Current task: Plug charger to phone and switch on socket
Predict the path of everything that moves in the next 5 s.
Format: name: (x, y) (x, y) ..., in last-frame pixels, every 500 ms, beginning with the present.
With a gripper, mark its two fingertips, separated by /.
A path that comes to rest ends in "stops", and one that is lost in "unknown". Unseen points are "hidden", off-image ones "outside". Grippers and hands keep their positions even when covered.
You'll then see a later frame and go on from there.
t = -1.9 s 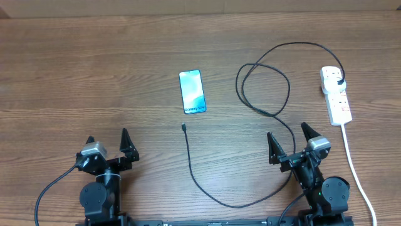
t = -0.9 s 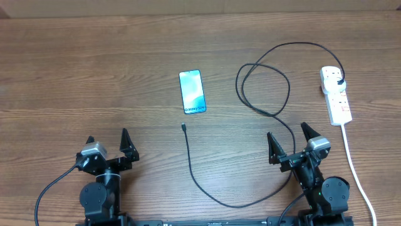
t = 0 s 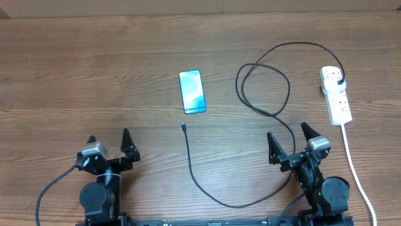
Galaxy phone with blue screen: (192, 92) (192, 92) (192, 92) (192, 92) (192, 92) (192, 92) (192, 92) (192, 92) (191, 92) (190, 93) (184, 91)
robot's left gripper: (95, 137)/(126, 130) (118, 128)/(149, 130) (157, 92)/(187, 100) (182, 77)/(211, 83) (189, 77)/(217, 81) (182, 90)/(209, 88) (178, 95)/(205, 92) (181, 93)/(201, 91) (181, 93)/(201, 91) (180, 95)/(200, 92) (174, 90)/(195, 87)

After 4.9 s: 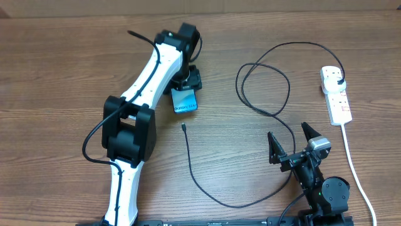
Galaxy phone with blue screen: (182, 90) (189, 93) (196, 96) (203, 99) (199, 96) (190, 106) (190, 109) (187, 110) (174, 109) (179, 107) (184, 106)
robot's left gripper: (173, 94)/(194, 90) (178, 98)/(200, 94) (190, 108)/(212, 100) (198, 107)/(217, 93) (194, 104)/(213, 90) (185, 115)/(203, 100) (187, 121)/(203, 105) (186, 121)/(203, 105) (168, 117)/(186, 106) (171, 115)/(190, 104) (182, 113)/(199, 101)
robot's right gripper: (271, 133)/(302, 124) (271, 133)/(302, 124) (271, 133)/(302, 124) (271, 133)/(302, 124) (271, 133)/(302, 124) (271, 133)/(302, 124) (271, 133)/(302, 124) (271, 133)/(302, 124) (271, 133)/(302, 124) (262, 142)/(271, 136) (254, 149)/(258, 145)

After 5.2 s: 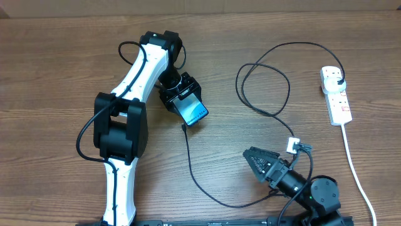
Galaxy phone with blue screen: (187, 105) (187, 104) (187, 104) (187, 104) (189, 104) (194, 103) (194, 103) (196, 102) (196, 101) (200, 99) (208, 94)
robot's left gripper: (182, 113)/(200, 101) (183, 113)/(200, 101) (183, 114)/(199, 100) (183, 113)/(199, 100) (185, 111)/(201, 98) (189, 112)/(205, 98) (189, 111)/(204, 97) (190, 109)/(205, 96) (191, 108)/(206, 94) (191, 106)/(205, 93) (184, 102)/(193, 94)
robot's right gripper: (245, 153)/(251, 149) (232, 143)/(245, 146) (199, 115)/(219, 120) (194, 116)/(214, 119) (188, 108)/(205, 112) (197, 103)/(212, 109) (199, 106)/(209, 111) (198, 107)/(204, 111) (200, 106)/(203, 108) (201, 107)/(201, 107) (210, 103)/(210, 103)

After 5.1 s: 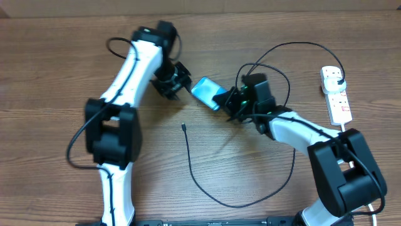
Galaxy phone with blue screen: (209, 94) (217, 86) (211, 83) (199, 82) (193, 81) (193, 82) (193, 82) (191, 82) (184, 82) (171, 85) (180, 75)
robot's left gripper: (180, 99)/(189, 92) (141, 97)/(162, 84) (167, 108)/(189, 92) (183, 95)/(192, 72) (187, 85)/(190, 61) (194, 84)/(195, 68) (196, 84)/(195, 77) (197, 82)/(196, 80) (181, 79)/(181, 78) (173, 84)/(173, 83) (185, 82)/(185, 81)
robot's right gripper: (215, 100)/(215, 100) (225, 93)/(225, 93) (221, 93)/(221, 93) (208, 80)/(208, 80) (193, 90)/(193, 90) (197, 91)/(197, 91) (199, 90)/(199, 90) (199, 89)/(200, 94) (210, 84)/(222, 101) (217, 106)/(238, 114) (203, 122)/(226, 123)

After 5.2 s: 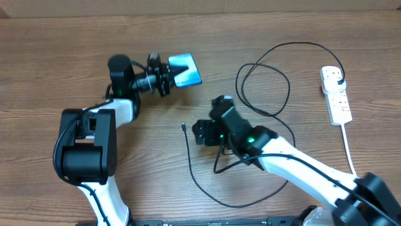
Galaxy phone with blue screen: (185, 70) (182, 65) (180, 65) (180, 66) (180, 66) (180, 69) (180, 73) (175, 74) (170, 73) stops
robot's left gripper: (188, 67)/(188, 66) (184, 63)/(184, 63) (183, 64)/(183, 63) (183, 64)/(183, 64) (184, 65)/(184, 65) (183, 68)/(183, 68) (184, 72)/(184, 72) (179, 73)/(178, 73) (173, 72)/(173, 72) stops
robot's right gripper: (194, 130)/(217, 128) (182, 133)/(200, 127) (179, 137)/(195, 129) (177, 141)/(187, 134) (181, 133)/(181, 133) (193, 128)/(193, 128) (190, 132)/(190, 132) (185, 127)/(199, 121) (182, 136)/(195, 127) (180, 134)/(193, 125) (175, 140)/(191, 127)

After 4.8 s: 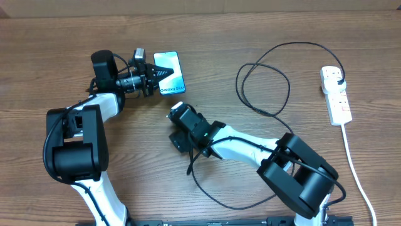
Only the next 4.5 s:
Galaxy phone with blue screen: (170, 73) (167, 72) (166, 72) (166, 72) (167, 73) (174, 76) (190, 80) (191, 78) (195, 76) (196, 75)
black charger cable plug: hidden hidden hidden hidden hidden (193, 117) (197, 118) (197, 110) (201, 107) (202, 104)
robot's left gripper: (172, 72)/(172, 72) (169, 71)/(169, 71) (169, 71)/(169, 71) (169, 71)/(169, 71) (170, 73)/(170, 72) (179, 75)/(179, 75) (193, 79)/(194, 78) (194, 75)/(194, 75) (199, 75)/(199, 75) (200, 74)/(200, 73)
robot's right gripper: (176, 139)/(193, 125) (178, 137)/(187, 129) (180, 135)/(185, 131) (183, 133)/(183, 133) (190, 126)/(190, 126) (200, 119)/(200, 119) (199, 121)/(199, 121) (198, 111)/(198, 111) (208, 106)/(208, 106) (203, 107)/(203, 107)

